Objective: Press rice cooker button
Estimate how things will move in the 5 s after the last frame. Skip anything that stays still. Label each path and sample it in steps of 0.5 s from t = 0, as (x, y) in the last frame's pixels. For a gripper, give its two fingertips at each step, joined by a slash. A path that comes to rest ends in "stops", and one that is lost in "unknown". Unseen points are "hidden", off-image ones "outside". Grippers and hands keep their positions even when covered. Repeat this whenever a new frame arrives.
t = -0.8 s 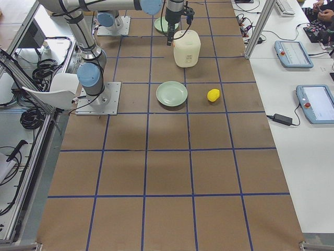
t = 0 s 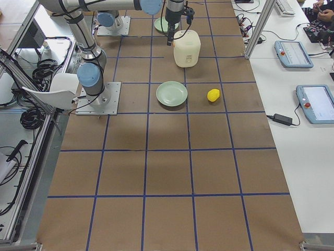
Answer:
black robot gripper: (169, 45)/(170, 44) (173, 44)/(174, 44) (177, 43)/(178, 43) (184, 40)/(185, 40) (187, 40)/(188, 40) (188, 41)/(189, 41) (189, 42)/(190, 42) (189, 43)/(190, 43) (189, 41)/(190, 41) (190, 38)/(191, 38) (187, 37)/(188, 36)

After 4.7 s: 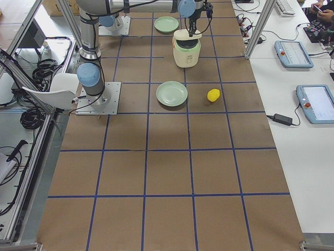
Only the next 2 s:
black robot gripper: (190, 37)/(192, 36) (184, 37)/(185, 36) (178, 37)/(179, 37) (174, 39)/(175, 38) (173, 42)/(174, 41)

